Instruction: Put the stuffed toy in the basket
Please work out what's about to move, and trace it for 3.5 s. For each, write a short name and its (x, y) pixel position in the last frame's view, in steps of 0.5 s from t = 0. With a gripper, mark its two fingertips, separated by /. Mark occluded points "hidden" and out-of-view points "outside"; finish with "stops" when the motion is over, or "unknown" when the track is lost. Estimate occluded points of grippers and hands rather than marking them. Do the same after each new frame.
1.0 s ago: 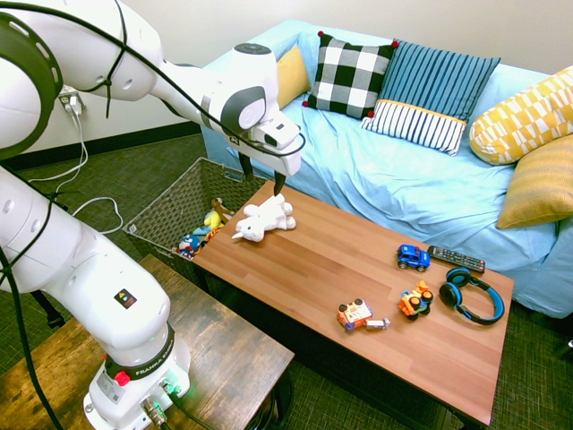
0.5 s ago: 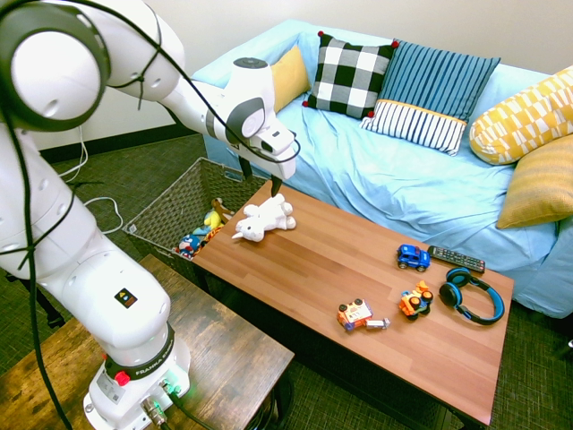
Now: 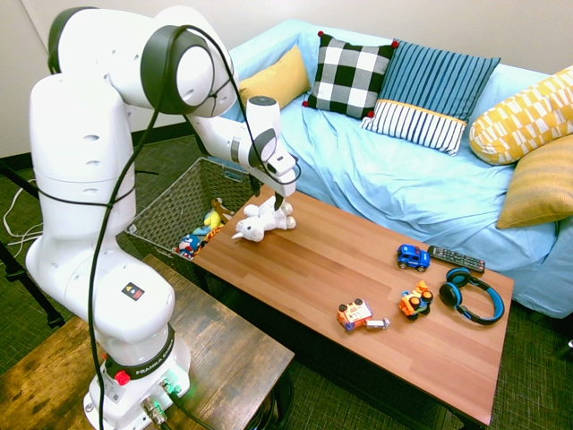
white stuffed unicorn: (266, 218) (266, 218) (266, 218) (265, 206) (265, 194) (223, 177) (205, 188) (200, 198)
gripper: (277, 210)/(260, 197) (272, 227)/(257, 214) (272, 231)/(257, 218) (272, 231)/(262, 222) (266, 205)/(262, 202) (225, 177)/(221, 176) (203, 197)/(200, 195) (202, 204)/(198, 203)

